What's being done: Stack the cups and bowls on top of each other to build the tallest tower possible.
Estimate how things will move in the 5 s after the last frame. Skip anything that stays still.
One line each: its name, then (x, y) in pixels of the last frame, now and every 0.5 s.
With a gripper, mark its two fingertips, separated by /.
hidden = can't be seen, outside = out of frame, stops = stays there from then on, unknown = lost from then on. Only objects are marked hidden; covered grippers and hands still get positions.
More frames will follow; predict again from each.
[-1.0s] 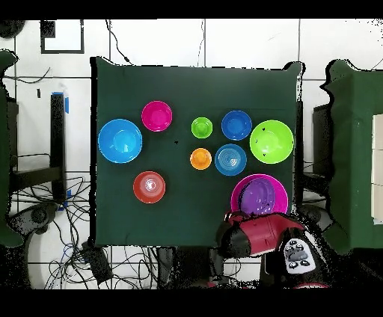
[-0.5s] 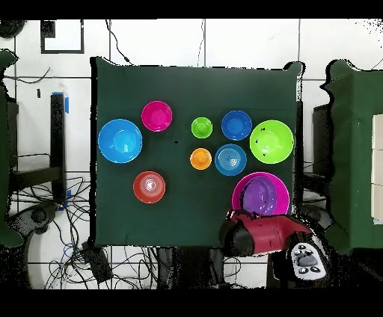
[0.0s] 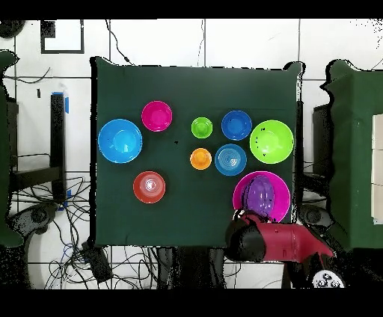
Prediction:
gripper: (249, 210)/(261, 214) (254, 215)/(266, 223) (253, 213)/(266, 221) (248, 212)/(261, 219) (244, 203)/(256, 210) (235, 193)/(247, 199) (224, 193)/(235, 198) (215, 195)/(226, 199) (216, 200)/(227, 204) (230, 199)/(240, 203) (233, 198)/(244, 203)

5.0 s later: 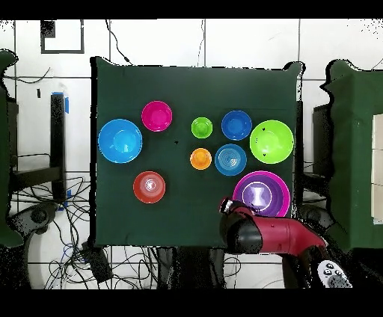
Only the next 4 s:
large magenta bowl: (262, 199) (262, 199) (262, 199) (262, 198) (263, 198) (269, 196) stops
gripper: (232, 198)/(243, 203) (225, 200)/(236, 204) (220, 202)/(231, 205) (219, 203)/(230, 207) (222, 203)/(233, 207) (230, 198)/(241, 202) (234, 195)/(245, 198) (236, 192)/(247, 195) (231, 194)/(242, 198)

